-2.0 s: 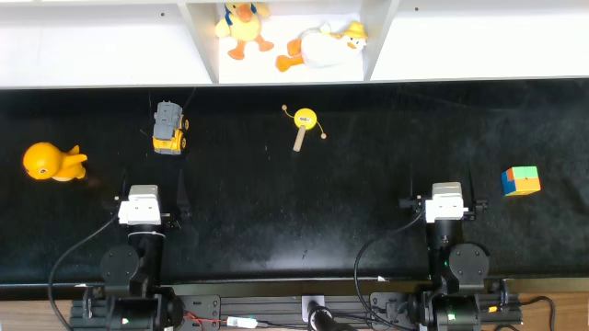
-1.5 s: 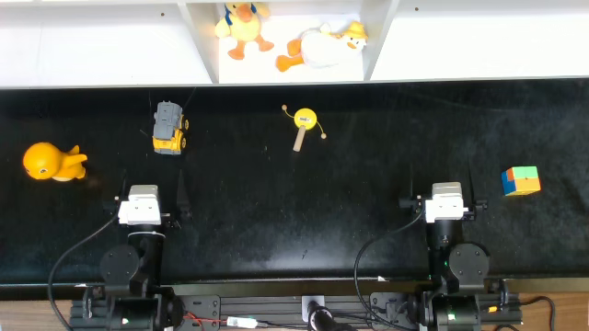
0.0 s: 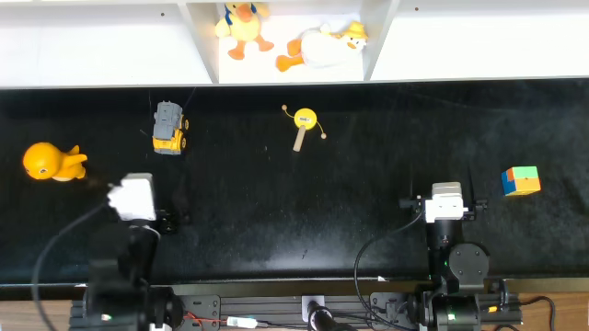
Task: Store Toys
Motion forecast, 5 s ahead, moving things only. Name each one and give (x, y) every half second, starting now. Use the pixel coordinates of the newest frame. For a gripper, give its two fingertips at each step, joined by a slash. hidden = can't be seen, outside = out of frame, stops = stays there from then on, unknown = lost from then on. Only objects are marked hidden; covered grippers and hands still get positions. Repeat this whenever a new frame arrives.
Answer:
orange toy dinosaur: (53, 162) (53, 162) (53, 162) (53, 162) (42, 154) (37, 126) (57, 84) (51, 69) (56, 57) (59, 52) (58, 50)
robot's left gripper: (131, 178)/(180, 177) (61, 163)/(111, 153) (3, 192)/(51, 174) (31, 169)/(60, 164) (28, 162)/(32, 161) (36, 125)/(40, 124) (45, 88)/(48, 87) (34, 71)/(37, 70) (46, 60)/(50, 59) (49, 58)/(60, 55) (43, 69)/(88, 57)

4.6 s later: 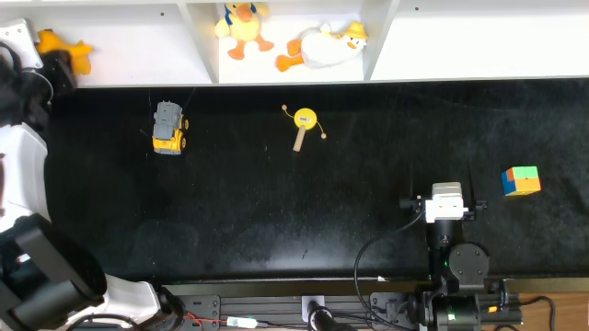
grey and yellow toy truck: (169, 129) (169, 129) (169, 129) (169, 129) (165, 131) (155, 117) (153, 73) (158, 46) (161, 42) stops
robot's left gripper: (44, 58)/(68, 52) (40, 75)/(86, 63) (139, 154)/(183, 153) (149, 134)/(191, 136) (158, 135)/(183, 136) (144, 145)/(172, 146) (140, 78)/(168, 79) (140, 52)/(182, 53) (137, 120)/(185, 122) (134, 172)/(183, 172) (126, 171)/(177, 169)

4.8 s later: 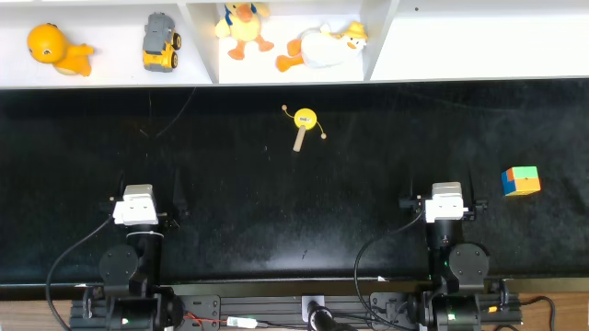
yellow rattle drum: (304, 125) (304, 125) (304, 125) (304, 125) (304, 125) (304, 125) (302, 125) (301, 125) (334, 105) (376, 79) (418, 54)
robot's right gripper: (413, 166)/(467, 162) (413, 166)/(467, 162) (413, 166)/(467, 161) (396, 197)/(443, 185) (357, 184)/(399, 174) (291, 155)/(333, 147) (279, 143)/(320, 142) (298, 144)/(302, 144) (336, 146)/(340, 147) (433, 134)/(438, 136) (426, 79)/(432, 79)

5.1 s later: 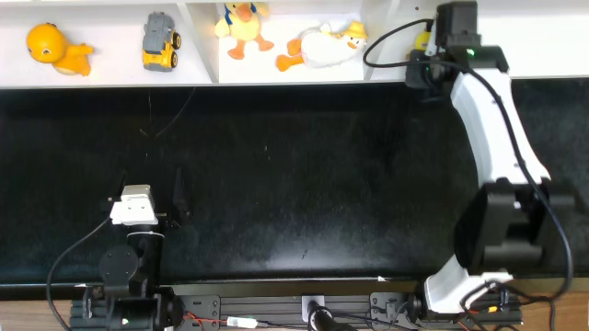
yellow rattle drum: (426, 49) (402, 40) stops
multicoloured puzzle cube: hidden (521, 181) hidden (521, 181) (521, 181) (521, 181) (521, 181) (522, 181) (526, 172) (522, 127) (520, 65)
robot's right gripper: (421, 73)/(426, 73) (392, 67)/(415, 66) (432, 125)/(481, 133) (430, 160)/(481, 169) (469, 160)/(523, 170) (507, 191)/(561, 193) (513, 196)/(563, 197) (508, 185)/(549, 187) (519, 180)/(544, 183) (516, 123)/(542, 127) (521, 54)/(546, 59)

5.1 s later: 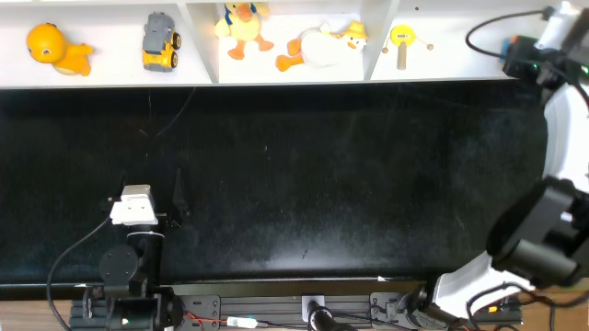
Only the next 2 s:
multicoloured puzzle cube: (519, 52) (504, 49) stops
robot's right gripper: (513, 50)/(538, 54) (492, 57)/(540, 67) (445, 137)/(498, 142) (411, 167)/(463, 165) (416, 165)/(469, 164)

